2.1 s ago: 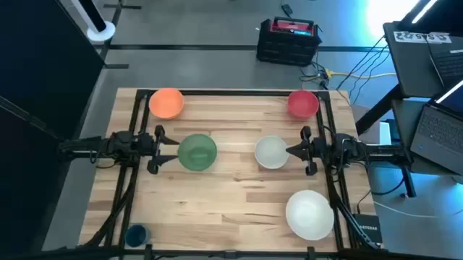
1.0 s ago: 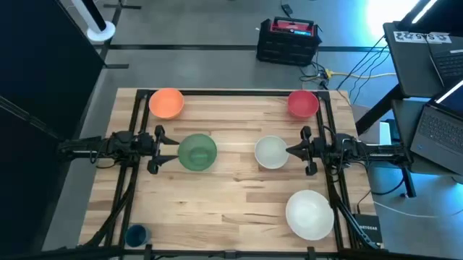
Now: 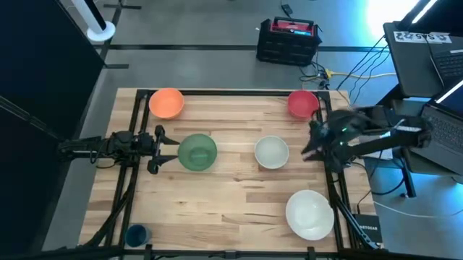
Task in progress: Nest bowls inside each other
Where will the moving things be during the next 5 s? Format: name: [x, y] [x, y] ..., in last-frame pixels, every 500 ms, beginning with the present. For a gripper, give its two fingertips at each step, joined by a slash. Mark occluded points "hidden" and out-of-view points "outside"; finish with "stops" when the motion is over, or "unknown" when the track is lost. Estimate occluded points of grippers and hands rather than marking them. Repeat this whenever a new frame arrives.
large white bowl: [310, 214] [310, 214] [310, 214] [310, 216] [299, 210] [266, 185] [239, 164] [234, 159] [235, 156] stops
robot's right gripper: [303, 162]/[302, 156] [316, 188]/[314, 181] [311, 196]/[310, 189] [307, 198]/[306, 194] [298, 198]/[298, 198] [263, 165]/[263, 165] [237, 142]/[237, 142] [235, 142]/[235, 142] [237, 141]/[237, 141] [237, 141]/[237, 139] [234, 139]/[235, 133]

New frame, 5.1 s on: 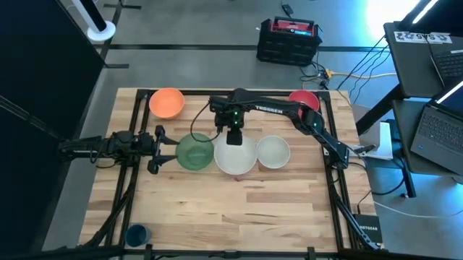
orange bowl: [166, 103] [166, 103] [166, 103] [166, 103] [166, 103] [166, 103] [166, 103] [167, 101] [187, 104] [225, 127] [237, 146]
robot's left gripper: [180, 145]/[178, 156] [180, 145]/[178, 156] [173, 135]/[170, 147] [166, 129]/[162, 139] [163, 104]/[170, 113] [171, 103]/[178, 111] [176, 107]/[183, 115] [177, 113]/[179, 116] [192, 112]/[192, 112] [223, 146]/[223, 146] [231, 167]/[231, 167]
robot's right gripper: [234, 138]/[234, 132] [230, 130]/[230, 123] [235, 127]/[235, 120] [239, 128]/[238, 120] [253, 130]/[252, 122] [274, 113]/[272, 104] [294, 100]/[293, 91] [297, 99]/[296, 89] [306, 113]/[308, 105] [313, 135]/[315, 129] [316, 141]/[317, 135]

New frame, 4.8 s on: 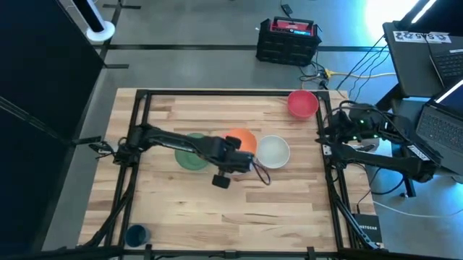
green bowl: [195, 152] [195, 152] [195, 152] [195, 152] [195, 152] [195, 152] [195, 152] [197, 147] [201, 141] [205, 135] [227, 142]
robot's left gripper: [232, 164]/[232, 164] [231, 165]/[231, 166] [231, 162]/[229, 166] [231, 161]/[229, 169] [231, 159]/[229, 168] [230, 158]/[228, 168] [211, 153]/[212, 162] [196, 164]/[196, 172] [196, 165]/[197, 171] [200, 159]/[200, 159] [233, 162]/[233, 162]

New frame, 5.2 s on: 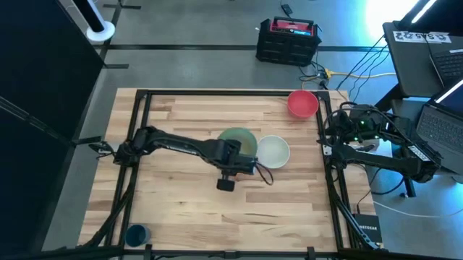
green bowl: [237, 147] [237, 150] [237, 151] [237, 153] [236, 155] stops
small pale grey bowl: [273, 152] [273, 152] [273, 152] [273, 152] [273, 152] [273, 152] [273, 152] [273, 152] [274, 152] [276, 152] [255, 147]
robot's left gripper: [234, 167]/[234, 167] [235, 171]/[235, 171] [234, 172]/[234, 172] [234, 171]/[233, 175] [231, 167]/[229, 175] [226, 157]/[226, 165] [196, 152]/[197, 160] [186, 160]/[188, 168] stops
robot's right gripper: [317, 141]/[318, 135] [317, 142]/[318, 135] [317, 143]/[318, 136] [317, 143]/[318, 136] [317, 143]/[318, 136] [315, 141]/[316, 134] [298, 145]/[298, 138] [279, 141]/[281, 135] [277, 144]/[279, 138] [275, 136]/[275, 136] [249, 128]/[249, 128]

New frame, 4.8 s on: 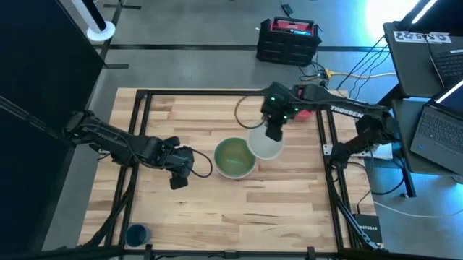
small pale grey bowl: [265, 142] [239, 155] [239, 160] [237, 159] stops
red bowl: [303, 104] [303, 104] [303, 104] [303, 104] [303, 104] [303, 104] [303, 104] [303, 104] [295, 105] [263, 128] [240, 146]
robot's right gripper: [265, 127]/[265, 127] [239, 139]/[239, 139] [238, 148]/[238, 148] [236, 147]/[236, 147] [236, 146]/[236, 146] [237, 146]/[238, 140] [260, 117]/[263, 109] [285, 113]/[290, 107] [288, 115]/[288, 115] [260, 138]/[260, 138] [241, 168]/[241, 168]

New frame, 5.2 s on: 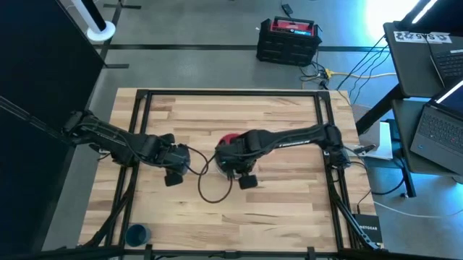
robot's left gripper: [179, 157]/[180, 164] [178, 156]/[179, 164] [178, 156]/[179, 164] [180, 158]/[181, 166] [181, 160]/[181, 168] [160, 193]/[158, 202] [141, 218]/[138, 227] [143, 222]/[140, 231] [151, 224]/[151, 224] [185, 170]/[185, 170] [194, 148]/[194, 148]
robot's right gripper: [239, 168]/[239, 168] [239, 171]/[239, 170] [238, 174]/[237, 169] [257, 169]/[256, 160] [286, 171]/[287, 163] [290, 172]/[291, 165] [289, 171]/[290, 163] [288, 171]/[289, 164] [288, 170]/[290, 163] [294, 170]/[296, 163] [298, 171]/[299, 164]

